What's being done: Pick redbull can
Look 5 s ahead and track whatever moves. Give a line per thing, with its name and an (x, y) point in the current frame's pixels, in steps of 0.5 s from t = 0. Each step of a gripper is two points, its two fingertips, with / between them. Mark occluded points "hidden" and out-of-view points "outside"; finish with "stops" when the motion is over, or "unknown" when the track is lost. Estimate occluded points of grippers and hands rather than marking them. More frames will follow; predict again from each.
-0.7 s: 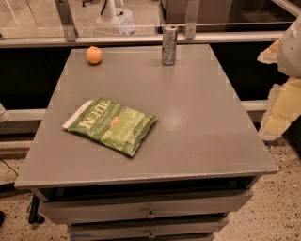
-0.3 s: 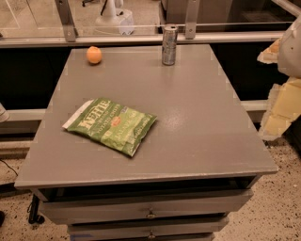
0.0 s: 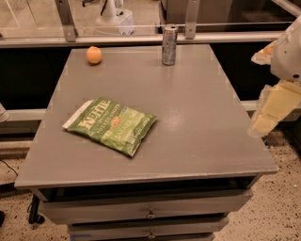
silver Red Bull can: (169, 45) (169, 45) (169, 45) (169, 45) (169, 45) (169, 45) (169, 45) (169, 45) (169, 44) (166, 45) (162, 47)
robot gripper: (252, 134)/(253, 59) (223, 115)/(236, 55) (206, 102)/(225, 50) (194, 93)/(217, 46) (183, 83)/(209, 42) (170, 74)/(200, 38) (160, 65)/(192, 34) (154, 61)/(187, 34) (153, 55)/(177, 36) (153, 50)/(167, 39) (151, 49)/(159, 41)

